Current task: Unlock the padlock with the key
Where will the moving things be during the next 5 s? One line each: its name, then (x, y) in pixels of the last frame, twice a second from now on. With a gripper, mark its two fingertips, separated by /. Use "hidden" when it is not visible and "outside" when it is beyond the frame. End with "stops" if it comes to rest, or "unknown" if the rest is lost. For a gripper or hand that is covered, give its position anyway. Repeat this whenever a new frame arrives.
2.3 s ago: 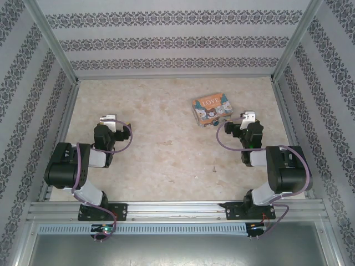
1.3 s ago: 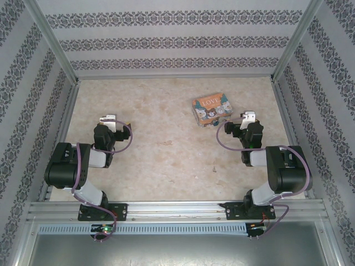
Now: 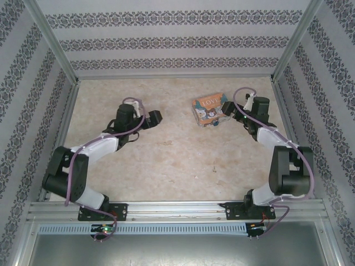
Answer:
orange LOVE tin box: (212, 110) (212, 110) (212, 110) (210, 111) (199, 115) (186, 121) (183, 124) stops
small blue padlock: (215, 123) (215, 123) (215, 123) (212, 124) (198, 129) (180, 134) (175, 135) stops
robot's left gripper: (145, 119)/(159, 115) (178, 119)/(191, 116) (193, 118)/(205, 114) (194, 119)/(207, 115) (182, 120)/(195, 114) (167, 119)/(180, 113) (163, 117)/(176, 111) (149, 113)/(164, 109) (139, 125)/(155, 123) (135, 136)/(151, 134) (135, 137)/(151, 134)
robot's right gripper: (225, 106)/(239, 112) (220, 102)/(233, 109) (218, 100)/(230, 107) (216, 102)/(226, 108) (207, 112)/(216, 117) (189, 128)/(200, 131) (188, 132)/(200, 134) (200, 136)/(215, 138) (208, 158)/(219, 160) (210, 171)/(219, 172) (212, 172)/(218, 172)

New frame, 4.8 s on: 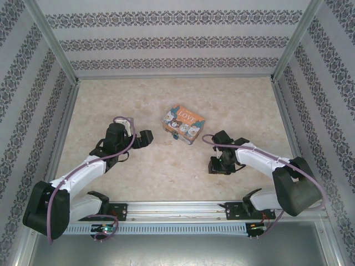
robot's left gripper: (135, 137)/(151, 134) (135, 137)/(151, 134) (135, 137)/(151, 135) (135, 136)/(151, 134) (142, 125)/(155, 123) (156, 112)/(163, 110) (171, 116)/(176, 114) (178, 117)/(182, 116) (181, 116)/(181, 116) (179, 115)/(180, 115) (179, 114)/(179, 114)
robot's right gripper: (212, 173)/(218, 173) (213, 172)/(217, 172) (215, 172)/(215, 172) (213, 164)/(213, 164) (203, 144)/(203, 144) (187, 126)/(187, 126) (183, 124)/(183, 124) (182, 123)/(182, 123) (182, 123)/(182, 123) (186, 119)/(190, 119) (179, 121)/(182, 121)

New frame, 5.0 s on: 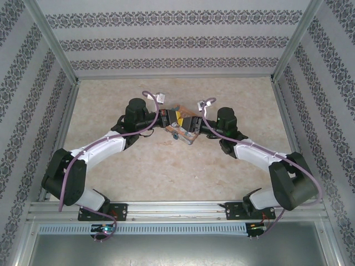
small metal key: (177, 119) (177, 118) (177, 118) (177, 118) (177, 118) (177, 118) (181, 122) (186, 128) stops
robot's left gripper: (179, 114)/(179, 114) (178, 114)/(178, 114) (179, 114)/(179, 114) (179, 113)/(179, 113) (179, 113)/(179, 113) (178, 113)/(179, 113) (161, 114)/(168, 113) (160, 131)/(168, 132) (165, 134)/(172, 136) (168, 132)/(175, 134) (171, 133)/(177, 136)
robot's right gripper: (179, 121)/(182, 121) (179, 119)/(181, 119) (177, 120)/(178, 120) (177, 120)/(178, 120) (178, 120)/(179, 120) (179, 120)/(179, 120) (183, 122)/(183, 122) (190, 129)/(190, 129) stops

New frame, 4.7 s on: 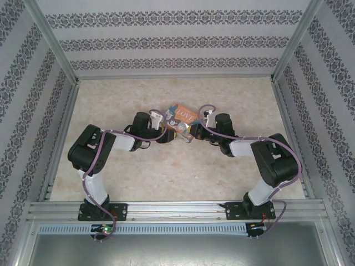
small blue padlock: (175, 135) hidden hidden hidden hidden hidden (184, 137) stops
small metal key: (186, 128) (186, 128) (186, 128) (186, 128) (187, 130) (188, 137) (190, 143) (190, 143) (189, 141) stops
robot's left gripper: (169, 132)/(175, 134) (172, 134)/(177, 136) (173, 134)/(179, 136) (175, 134)/(179, 136) (176, 135)/(179, 136) (177, 138)/(179, 138) (179, 137)/(181, 137) stops
robot's right gripper: (188, 129)/(188, 129) (188, 129)/(188, 129) (188, 129)/(188, 129) (188, 129)/(188, 129) (188, 130)/(189, 130) (194, 132)/(194, 132) (193, 146)/(193, 146) (190, 152)/(190, 152) (189, 148)/(189, 148) (188, 144)/(188, 144) (188, 143)/(188, 143)

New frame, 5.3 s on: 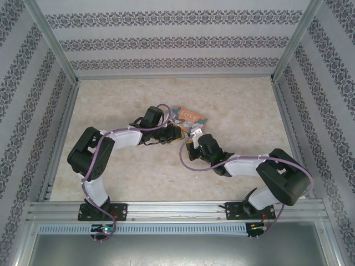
orange LOVE tin box: (188, 124) (187, 123) (186, 122) (185, 121) (184, 119) (184, 118) (186, 120) (188, 121) (188, 123) (187, 124) (186, 125)
small blue padlock: (186, 136) (186, 135) (186, 134) (185, 132) (184, 131) (184, 129) (184, 133) (185, 136) (184, 138) (183, 140) (182, 142)
small metal key: (187, 139) (187, 137) (187, 136) (186, 134) (185, 132) (185, 131) (186, 134) (187, 137) (186, 140) (185, 142) (185, 145)
robot's left gripper: (181, 138)/(182, 137) (181, 137)/(183, 136) (180, 135)/(182, 134) (180, 134)/(181, 133) (178, 132)/(180, 131) (179, 132)/(181, 131) (181, 138)/(183, 137) (180, 139)/(185, 137) (172, 142)/(177, 139) (166, 141)/(171, 138) (165, 140)/(169, 137)
robot's right gripper: (188, 143)/(188, 143) (187, 141)/(187, 141) (186, 139)/(186, 139) (184, 137)/(184, 137) (181, 134)/(181, 134) (182, 135)/(182, 135) (185, 141)/(185, 141) (187, 143)/(187, 143) (186, 144)/(186, 144) (186, 148)/(186, 148) (185, 149)/(185, 149)

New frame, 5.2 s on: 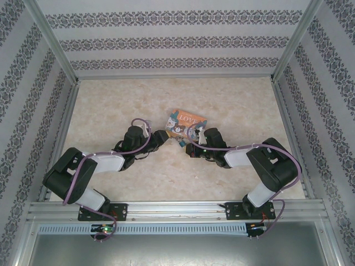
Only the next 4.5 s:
robot's left gripper: (166, 139)/(169, 135) (169, 142)/(172, 137) (173, 146)/(176, 142) (176, 145)/(179, 141) (177, 143)/(179, 141) (178, 140)/(179, 140) (177, 141)/(177, 140) stops
robot's right gripper: (185, 149)/(185, 149) (183, 149)/(183, 149) (181, 149)/(181, 149) (180, 149)/(180, 149) (180, 149)/(180, 149) (179, 145)/(183, 147) (181, 146)/(189, 142) (182, 158)/(187, 147) (181, 153)/(183, 146) (178, 150)/(179, 146)

